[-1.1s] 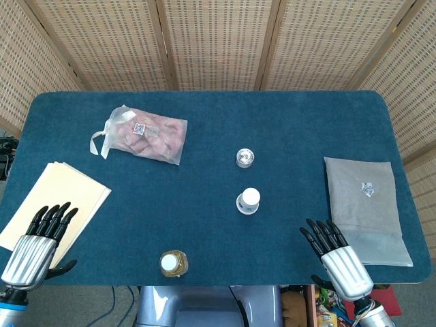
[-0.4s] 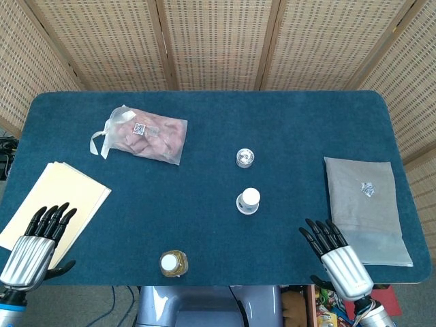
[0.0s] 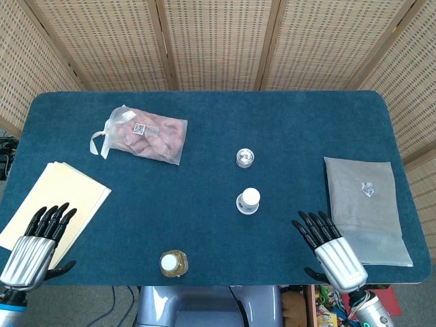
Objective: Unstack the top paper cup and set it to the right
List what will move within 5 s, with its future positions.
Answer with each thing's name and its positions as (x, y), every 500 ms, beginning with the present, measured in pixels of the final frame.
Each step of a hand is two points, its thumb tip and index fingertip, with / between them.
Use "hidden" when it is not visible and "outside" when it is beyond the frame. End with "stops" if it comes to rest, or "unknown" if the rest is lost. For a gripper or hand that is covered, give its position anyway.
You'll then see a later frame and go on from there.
left robot hand: (75, 262)/(76, 209) (76, 261)/(76, 209) (76, 260)/(76, 208) (78, 260)/(80, 209) (79, 260)/(82, 209) (81, 261)/(84, 210) stops
right robot hand: (305, 269)/(293, 221) (285, 244)/(264, 198) (260, 236)/(239, 197) (253, 222)/(235, 189) (253, 209)/(238, 181) (253, 205)/(240, 180) (253, 203)/(241, 179) (253, 202)/(242, 179) (252, 201)/(241, 180) stops

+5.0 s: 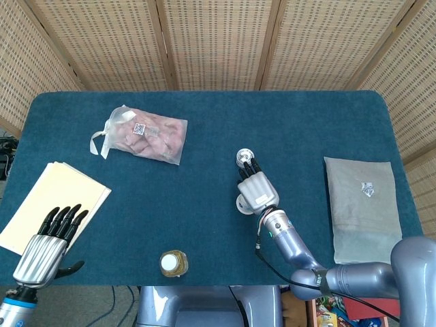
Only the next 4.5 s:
white paper cup: (249, 201) (247, 201) (248, 196) (250, 191) hidden (279, 178) (287, 188) (289, 197) (292, 200) (292, 200)
right robot hand: (250, 201)/(238, 181) (249, 200)/(238, 181) (249, 196)/(236, 178) (252, 191)/(238, 173) (261, 184)/(245, 167) (279, 179)/(265, 160) (288, 188)/(276, 168) (292, 197)/(280, 175) (295, 206)/(282, 174) (294, 219)/(279, 176)

